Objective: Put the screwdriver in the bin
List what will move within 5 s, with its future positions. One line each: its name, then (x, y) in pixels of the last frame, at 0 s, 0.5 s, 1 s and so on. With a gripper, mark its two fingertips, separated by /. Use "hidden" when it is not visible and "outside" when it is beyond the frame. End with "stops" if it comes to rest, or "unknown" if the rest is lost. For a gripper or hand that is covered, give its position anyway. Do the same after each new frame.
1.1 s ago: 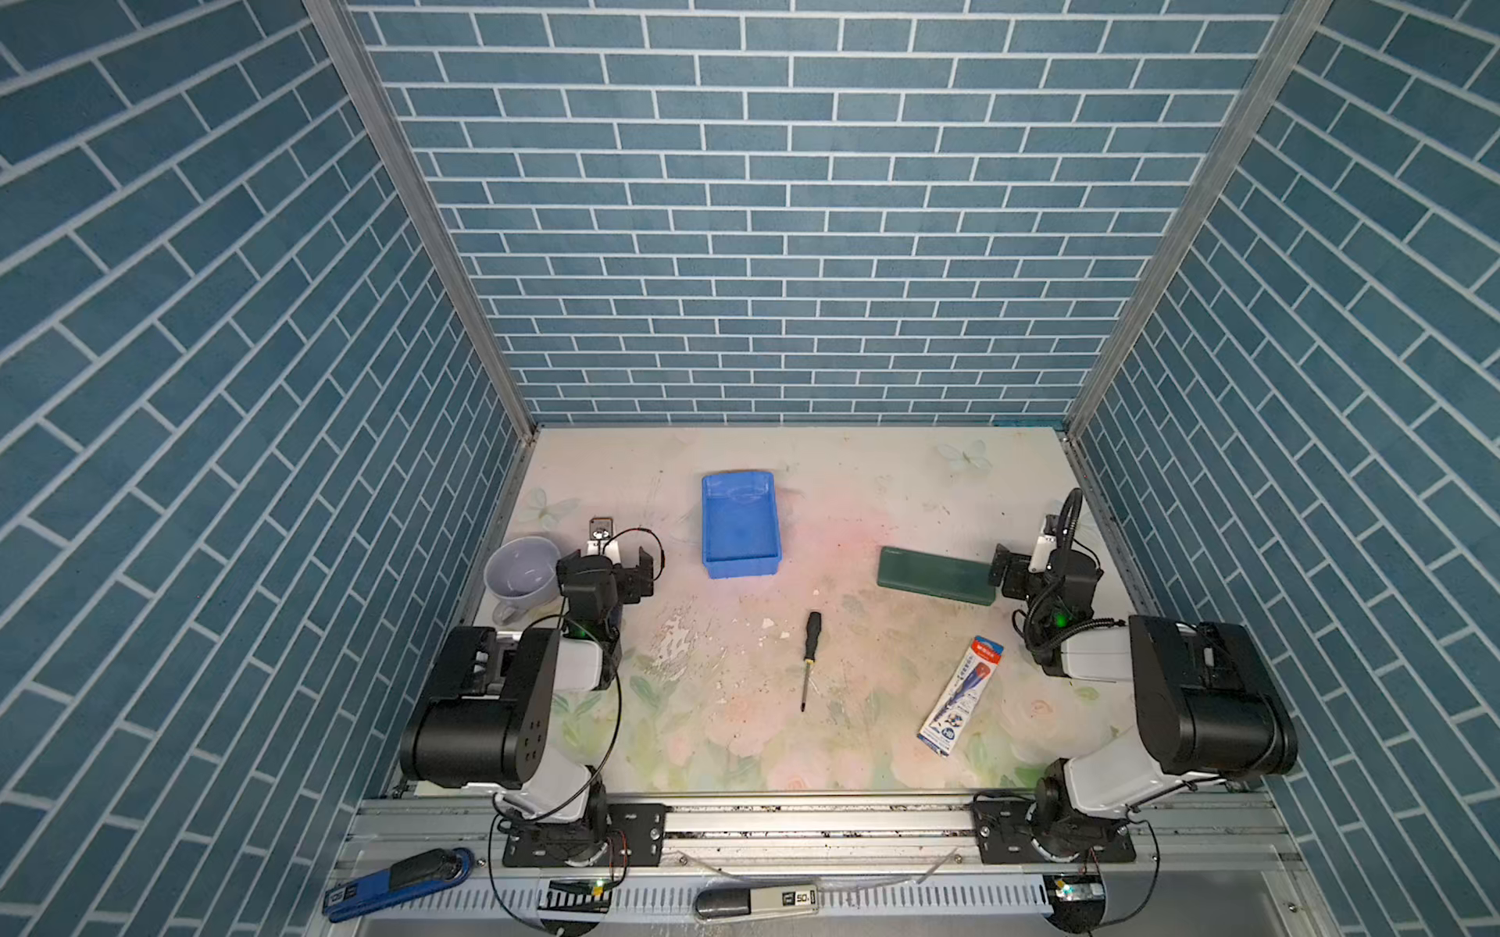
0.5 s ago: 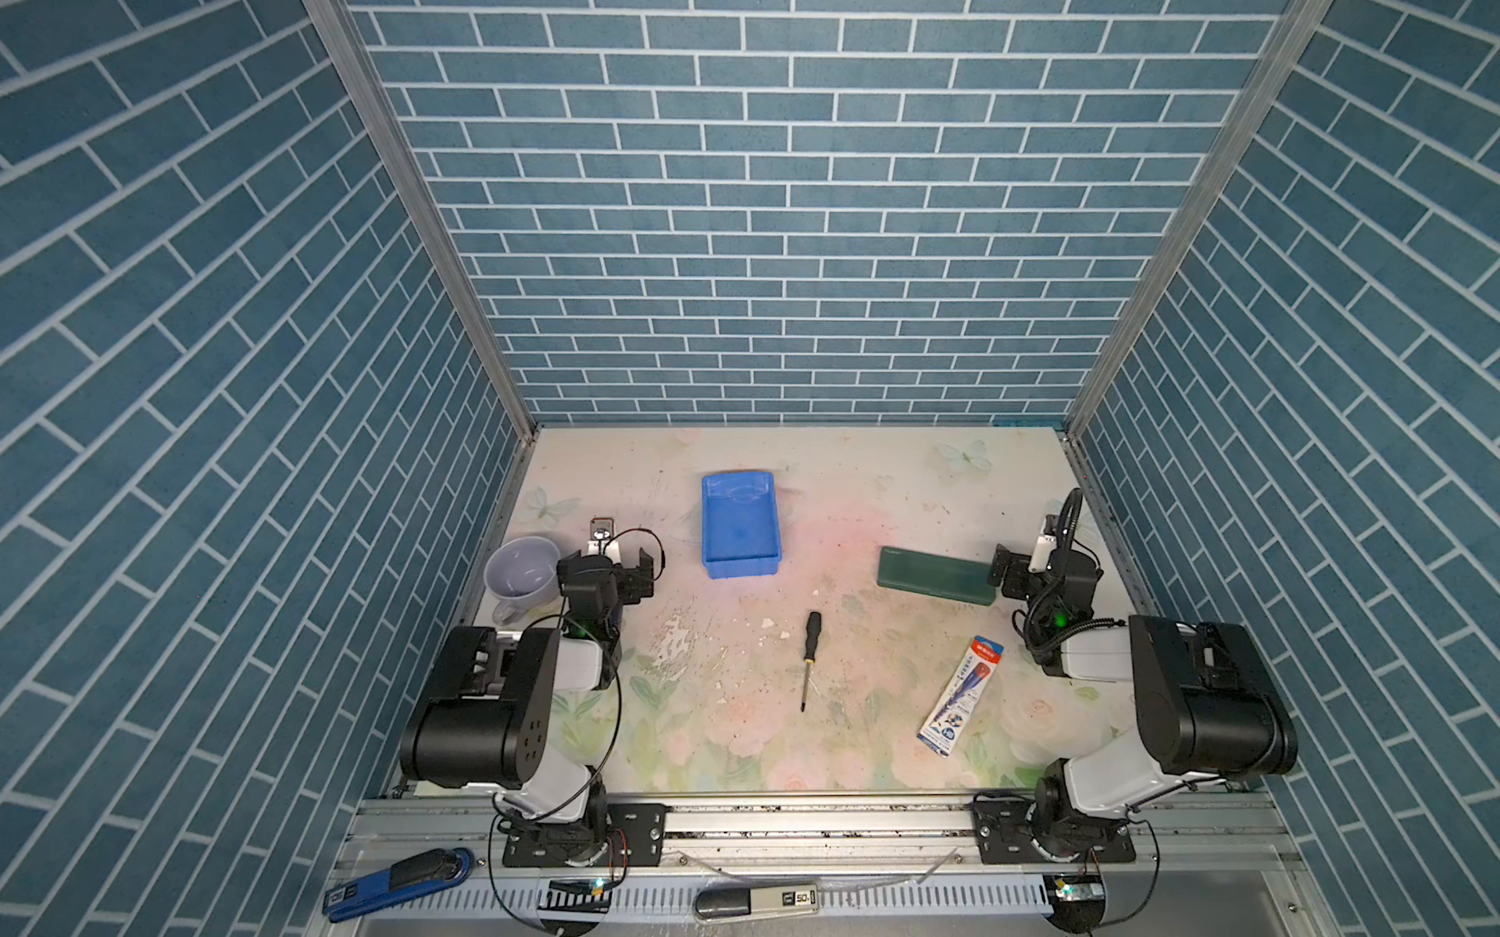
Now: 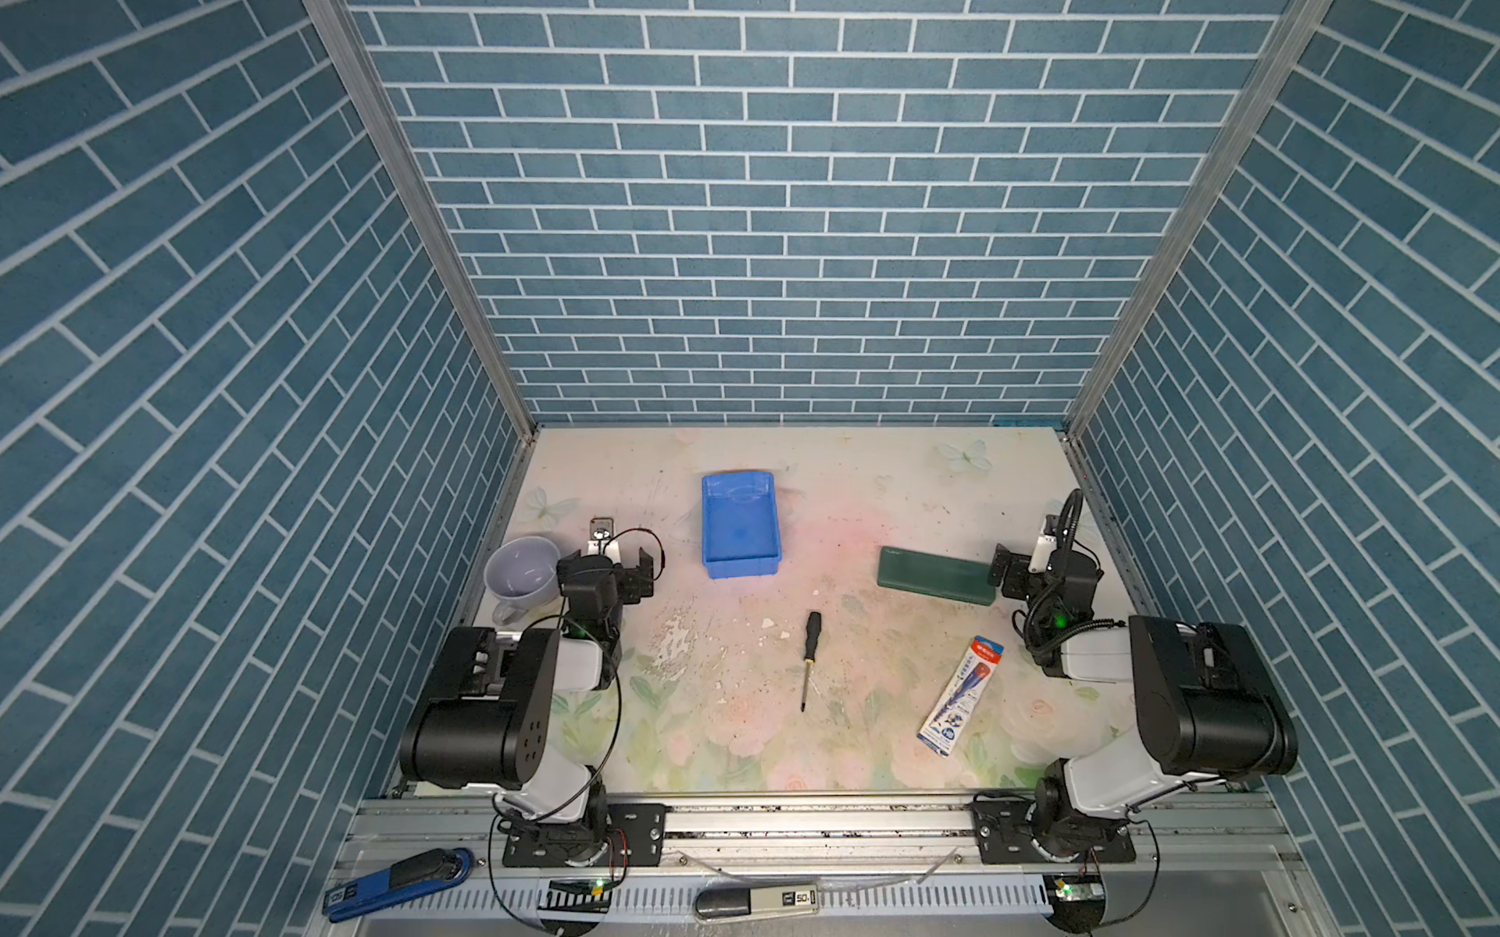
black-handled screwdriver: (809, 656) (809, 656) (809, 656) (809, 656) (809, 656) (809, 656) (809, 656) (804, 654) (804, 638) (800, 596) (775, 536)
left gripper: (574, 553)/(645, 548) (591, 541)/(663, 541) (652, 548)/(722, 558) (734, 609)/(787, 628) (757, 623)/(813, 638) (780, 637)/(839, 649) (785, 644)/(832, 654) (799, 644)/(815, 647) (797, 627)/(814, 629) (793, 584)/(809, 587) (768, 526)/(785, 527)
right gripper: (998, 546)/(1069, 548) (991, 542)/(1062, 546) (966, 546)/(1034, 548) (919, 595)/(970, 588) (909, 616)/(959, 608) (900, 637)/(947, 628) (905, 640)/(952, 630) (905, 639)/(952, 630) (907, 638)/(954, 628) (901, 618)/(950, 611) (878, 588)/(925, 576)

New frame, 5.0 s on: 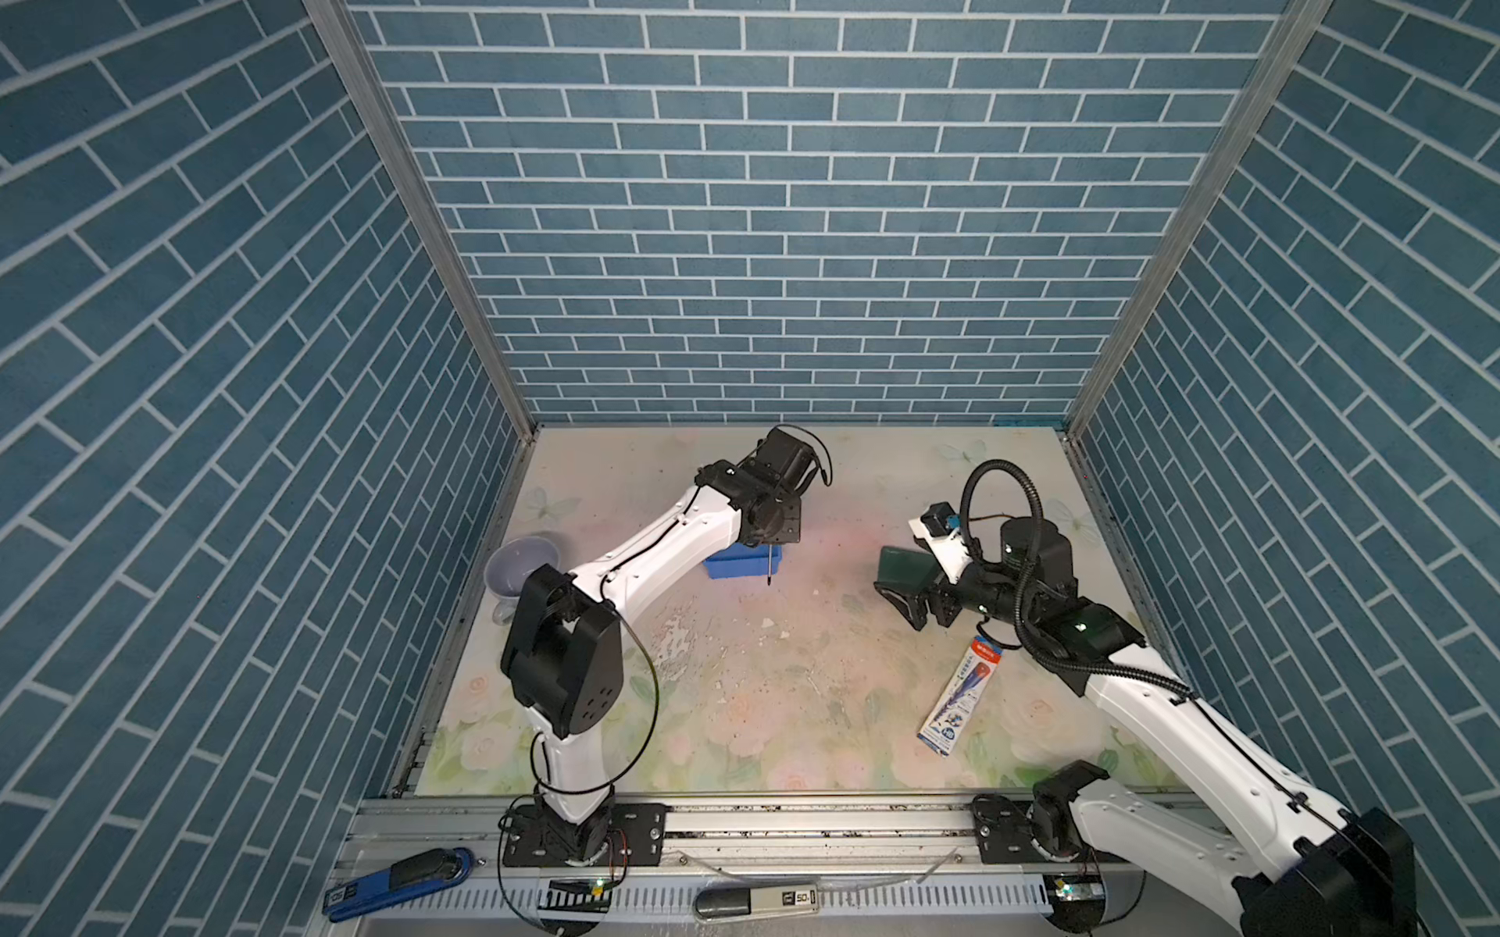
left gripper: (766, 522)/(783, 522) (755, 500)/(772, 500) (749, 502)/(766, 502) (746, 504)/(765, 504) (741, 502)/(769, 503) (730, 485)/(767, 493) (667, 504)/(727, 515) (603, 538)/(677, 538) (565, 557)/(637, 553) stops
right gripper: (877, 586)/(923, 574) (850, 555)/(893, 548) (838, 557)/(883, 551) (828, 562)/(874, 558) (826, 562)/(872, 558) (830, 561)/(875, 556) (856, 545)/(906, 543) (914, 538)/(973, 540) (982, 533)/(1052, 538) (1010, 553)/(1080, 558) (1005, 550)/(1076, 558)

